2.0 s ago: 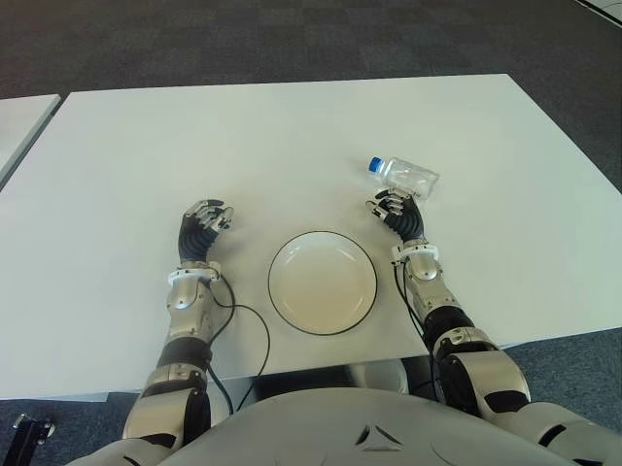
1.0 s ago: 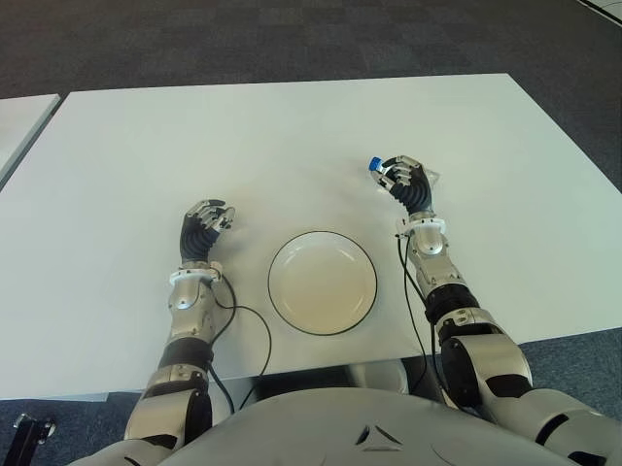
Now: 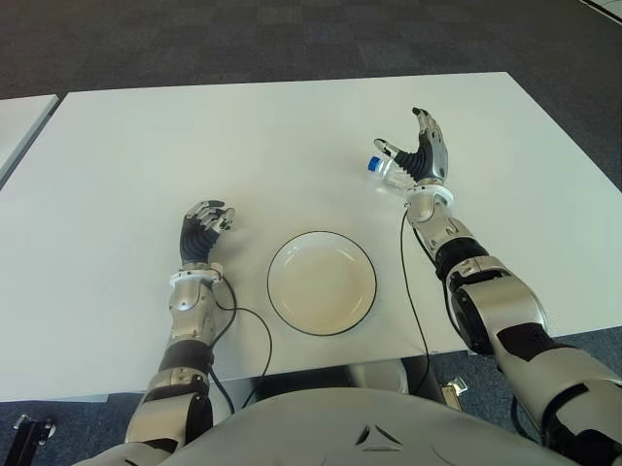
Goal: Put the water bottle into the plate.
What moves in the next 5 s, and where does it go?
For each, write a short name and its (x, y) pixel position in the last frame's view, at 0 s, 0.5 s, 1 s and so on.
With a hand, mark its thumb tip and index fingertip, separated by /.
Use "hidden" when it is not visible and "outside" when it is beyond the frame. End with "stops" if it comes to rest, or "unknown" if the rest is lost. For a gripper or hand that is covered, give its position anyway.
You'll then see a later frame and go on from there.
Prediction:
clear water bottle with blue cap: (405, 177) (405, 177) (405, 178) (403, 180) (401, 185) (401, 189) (400, 189) (402, 188) (409, 182) (418, 174) (427, 167)
right robot hand: (375, 141)/(414, 110) (379, 150)/(411, 132) (382, 170)/(411, 154) (381, 186)/(407, 162) (381, 199)/(406, 168) (381, 206)/(410, 173) (379, 207)/(409, 175) (381, 205)/(410, 175) (388, 192)/(410, 174) (397, 175)/(409, 174) (405, 158)/(408, 174)

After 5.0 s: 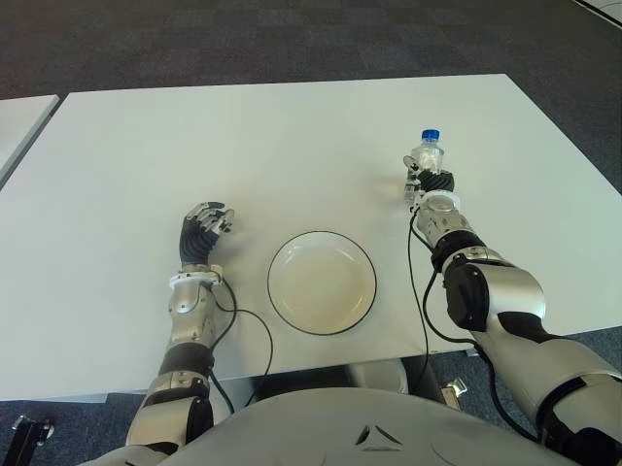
clear water bottle with blue cap: (427, 167) (405, 163) (372, 160) (336, 183) (324, 233) (319, 270) (323, 272) (325, 271) (325, 274) (322, 277) (318, 280)
right robot hand: (405, 158)/(408, 174) (387, 156)/(389, 170) (353, 174)/(370, 154) (319, 218)/(330, 158) (324, 269)/(310, 210) (329, 306)/(304, 251) (333, 306)/(314, 252) (334, 304)/(316, 249) (334, 308)/(313, 252) (330, 311)/(301, 253) (325, 315)/(290, 255)

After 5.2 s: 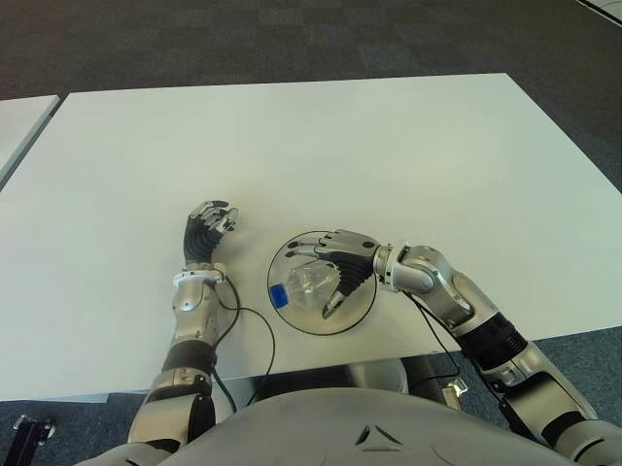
clear water bottle with blue cap: (317, 282) (316, 285) (317, 289) (320, 292) (327, 296) (327, 285) stops
right robot hand: (324, 317)/(286, 255) (322, 318)/(285, 255) (321, 318)/(283, 254) (318, 315)/(281, 249) (311, 307)/(278, 242) (311, 303)/(279, 237) (318, 283)/(290, 216) (329, 251)/(316, 188) (341, 220)/(346, 164) (353, 210)/(371, 166) (364, 206)/(377, 187)

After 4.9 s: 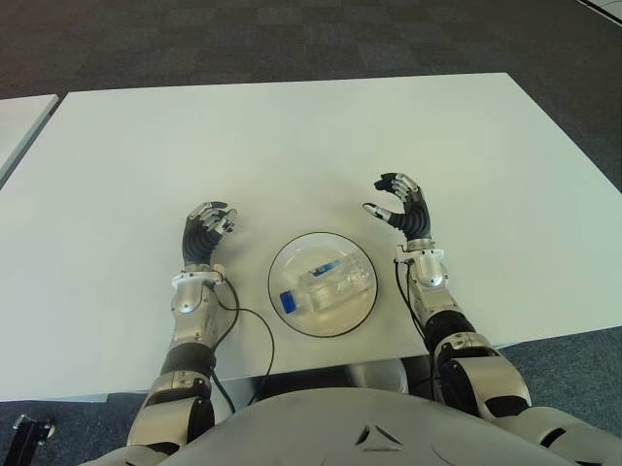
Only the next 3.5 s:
right robot hand: (363, 205)/(376, 183) (367, 201)/(378, 191) (370, 197)/(378, 191) (371, 197)/(380, 193) (375, 196)/(384, 195) (375, 198)/(383, 197) (370, 201)/(379, 197) (365, 204)/(376, 196)

